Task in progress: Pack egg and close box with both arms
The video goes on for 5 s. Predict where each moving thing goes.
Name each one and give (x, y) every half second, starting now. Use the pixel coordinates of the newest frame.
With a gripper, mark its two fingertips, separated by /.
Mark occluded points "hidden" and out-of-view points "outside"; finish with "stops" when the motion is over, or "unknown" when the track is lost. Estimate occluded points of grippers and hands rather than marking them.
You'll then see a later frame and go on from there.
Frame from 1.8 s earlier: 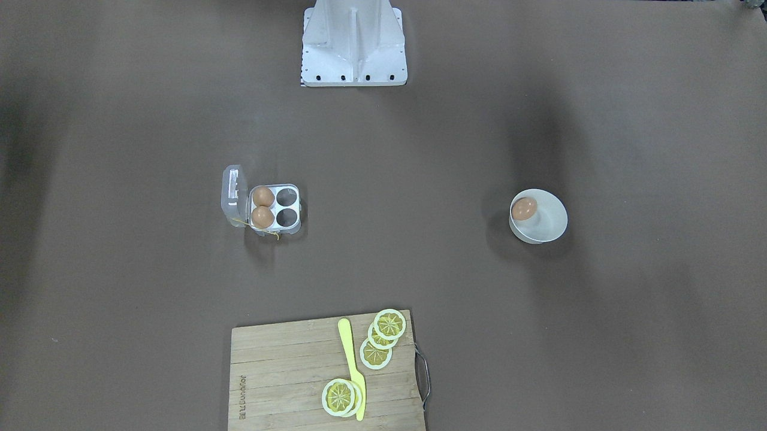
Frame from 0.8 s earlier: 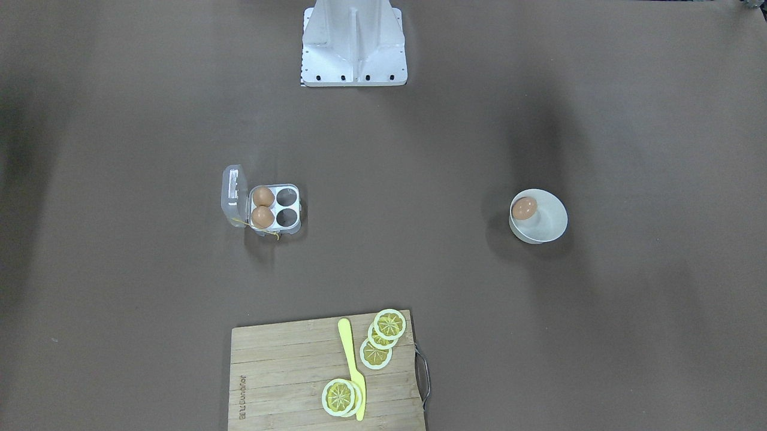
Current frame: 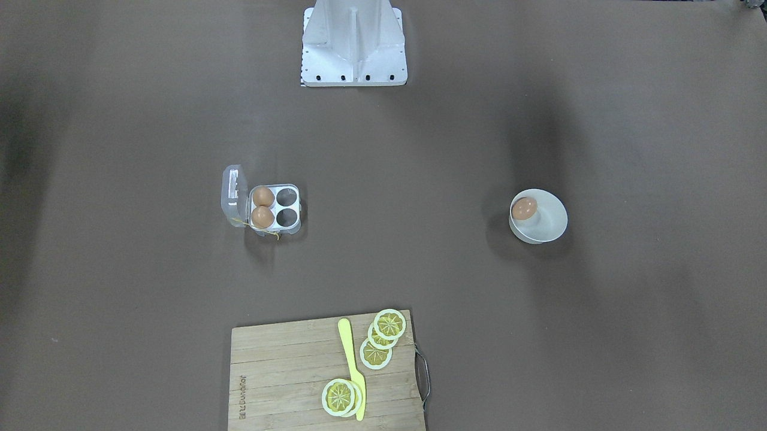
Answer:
robot's left gripper: outside outside outside outside outside outside outside outside outside outside (747, 211)/(692, 200)

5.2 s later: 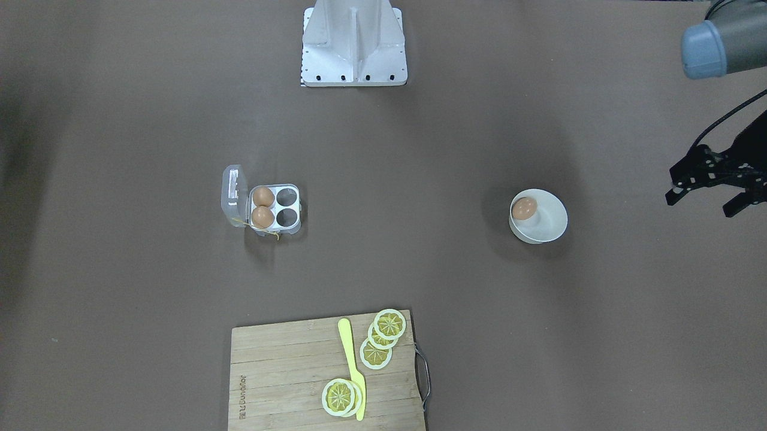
robot's left gripper: (723, 213)/(669, 202) (650, 223)/(600, 213) (625, 235)/(576, 228) (595, 229)/(551, 224) (579, 222)/(539, 216) (568, 216)/(530, 209) (562, 214)/(527, 208) (558, 214)/(524, 208) (554, 214)/(520, 208) (549, 212)/(516, 206) (546, 210)/(513, 204)

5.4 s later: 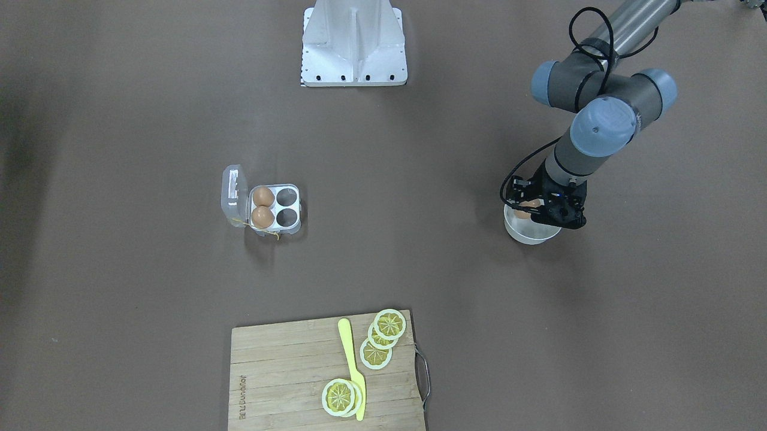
brown egg: (527, 208) (530, 208) (532, 208) (535, 208) (535, 207) (536, 206) (537, 205) (537, 205) (535, 204) (517, 203) (489, 202)

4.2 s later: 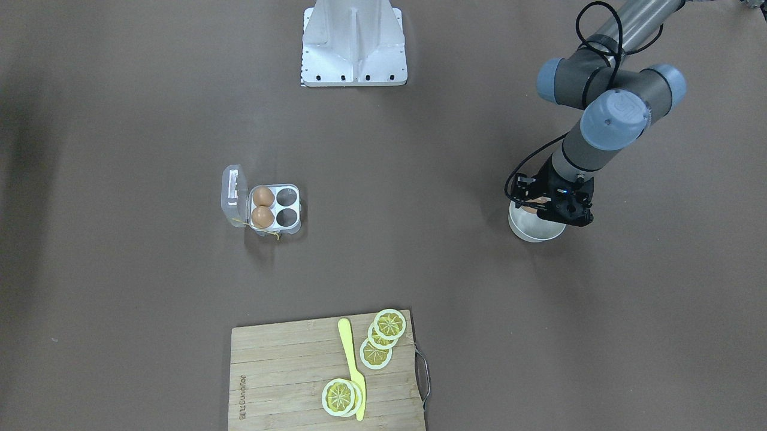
brown egg: (535, 204) (507, 203) (479, 202) (427, 197) (351, 190) (303, 188) (286, 188) (283, 189) (279, 190) (280, 197) (284, 208)
robot's left gripper: (546, 211)/(519, 205) (557, 215)/(527, 210) (519, 212)/(489, 211) (441, 199)/(412, 199) (361, 196)/(332, 195) (309, 195)/(280, 192) (293, 188)/(265, 184) (290, 192)/(261, 188) (291, 196)/(262, 192) (292, 198)/(263, 195) (294, 201)/(264, 197)

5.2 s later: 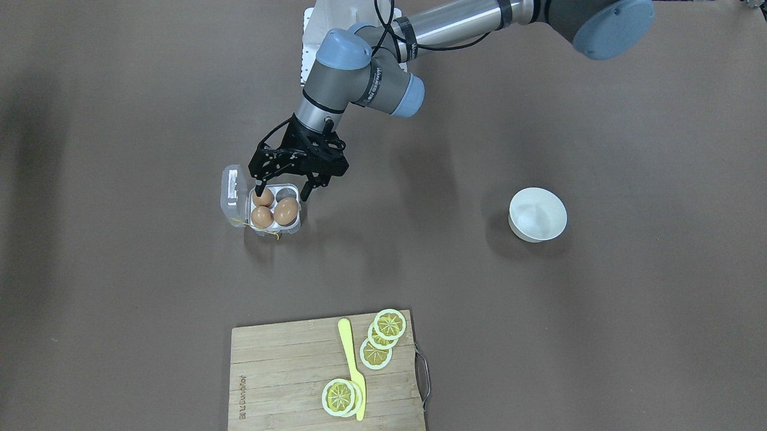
robot's left gripper: (301, 200)/(260, 195) (303, 205)/(262, 201) (330, 216)/(285, 215) (415, 196)/(368, 198) (498, 186)/(451, 189) (561, 188)/(513, 190) (581, 189)/(533, 190) (586, 190)/(539, 192) (589, 192)/(542, 195) (597, 195)/(551, 199) (666, 190)/(616, 191)
robot's right gripper: outside outside outside outside (80, 192)/(54, 195) (135, 205)/(135, 205) (185, 205)/(185, 205) (225, 202)/(225, 202) (284, 192)/(284, 192) (323, 180)/(319, 181) (269, 197)/(231, 201)

